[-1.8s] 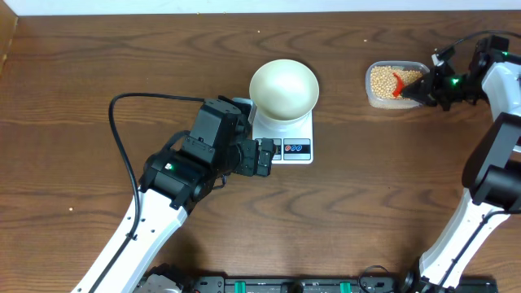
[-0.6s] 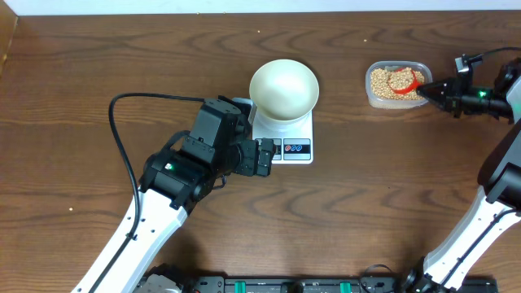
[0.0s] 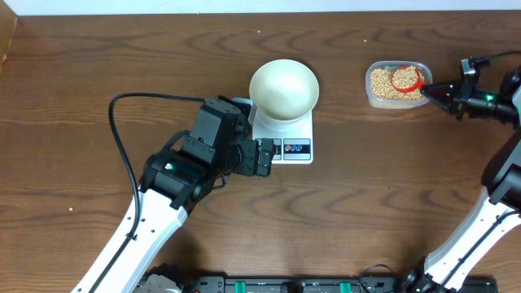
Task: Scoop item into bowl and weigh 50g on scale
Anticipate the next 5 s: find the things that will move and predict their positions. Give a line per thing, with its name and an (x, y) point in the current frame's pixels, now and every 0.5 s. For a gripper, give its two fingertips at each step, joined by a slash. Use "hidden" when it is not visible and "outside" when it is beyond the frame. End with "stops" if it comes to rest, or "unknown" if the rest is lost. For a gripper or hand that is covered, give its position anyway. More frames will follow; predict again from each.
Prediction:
red measuring scoop: (409, 80) (407, 82) (400, 82) (385, 78) (368, 76) (337, 78) (302, 80) (291, 87) (289, 91) (293, 90) (295, 88)
robot's right gripper: (423, 89)/(423, 89) (421, 96)/(421, 96) (422, 91)/(422, 91) (408, 87)/(408, 87) (381, 86)/(381, 86) (360, 83)/(360, 83) (319, 89)/(319, 89) (305, 89)/(305, 89) stops

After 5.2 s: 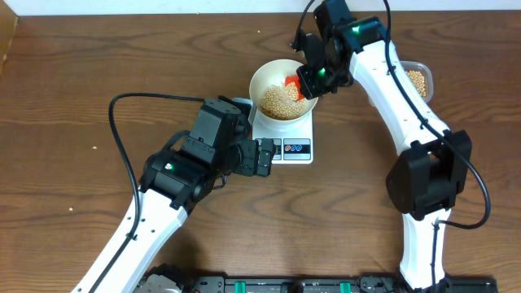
red measuring scoop: (295, 88) (292, 86) (292, 83) (291, 79) (301, 72) (300, 75) (300, 77) (303, 77) (300, 79) (294, 82) (293, 82)
robot's right gripper: (303, 91)/(303, 91) (302, 89)/(302, 89) (303, 86)/(303, 86) (303, 81)/(303, 81) (317, 76)/(317, 76) (316, 81)/(316, 81) (317, 81)/(317, 81) (321, 81)/(321, 81) (320, 82)/(320, 82) (308, 85)/(308, 85) (306, 86)/(306, 86)

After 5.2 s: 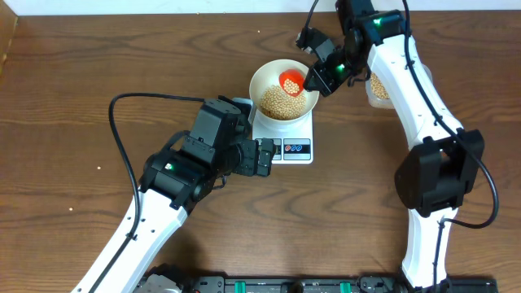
red measuring scoop: (293, 82) (293, 78) (291, 81) (296, 74) (301, 68) (308, 61) (326, 54) (384, 59) hidden hidden (342, 48)
robot's right gripper: (307, 86)/(307, 86) (307, 82)/(307, 82) (305, 85)/(305, 85) (306, 80)/(306, 80) (310, 77)/(310, 77) (328, 65)/(328, 65) (332, 64)/(332, 64) (423, 64)/(423, 64) (423, 72)/(423, 72) (426, 65)/(426, 65) (351, 40)/(351, 40)

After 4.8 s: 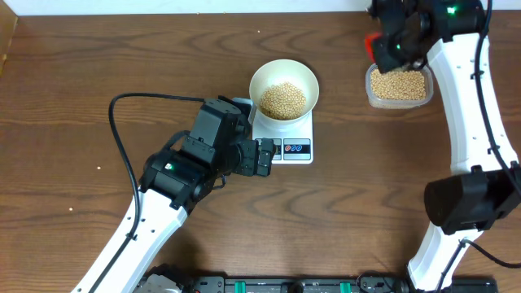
red measuring scoop: (375, 46) (293, 50) (287, 76) (288, 82) (287, 85) (286, 86) (282, 91) (277, 97) (280, 98) (287, 87) (286, 83)
robot's right gripper: (380, 56)/(380, 56) (309, 61)/(309, 61) (301, 82)/(301, 82) (300, 88)/(300, 88) (298, 87)/(298, 87) (298, 91)/(298, 91) (292, 97)/(292, 97) (290, 104)/(290, 104) (289, 106)/(289, 106) (301, 91)/(301, 91) (302, 88)/(302, 88)

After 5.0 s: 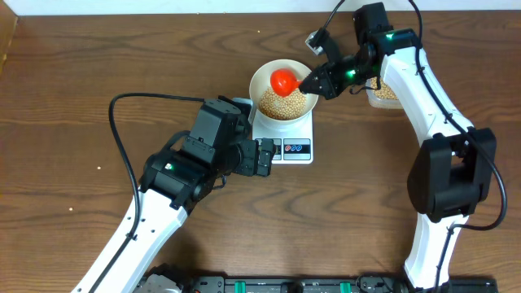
red measuring scoop: (286, 83) (287, 86) (288, 81) (280, 94) (285, 85) (291, 74) (293, 66) (299, 65) (301, 69) (300, 71) (344, 58)
robot's right gripper: (302, 88)/(302, 88) (298, 92)/(298, 92) (300, 90)/(300, 90) (292, 102)/(292, 102) (291, 98)/(291, 98) (307, 79)/(307, 79) (307, 76)/(307, 76) (317, 72)/(317, 72) (320, 75)/(320, 75) (310, 82)/(310, 82) (366, 65)/(366, 65)

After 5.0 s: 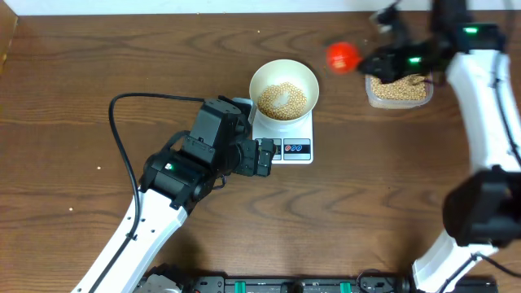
red measuring scoop: (344, 58) (414, 59) hidden (322, 40) (295, 72) (283, 88) (281, 93) (278, 98) (276, 104) (279, 98) (284, 90)
robot's right gripper: (366, 65)/(366, 65) (418, 73)/(418, 73) (420, 65)/(420, 65) (332, 54)/(332, 54) (304, 88)/(304, 88) (294, 93)/(294, 93) (292, 99)/(292, 99) (289, 103)/(289, 103) (290, 109)/(290, 109) (290, 109)/(290, 109) (305, 92)/(305, 92)

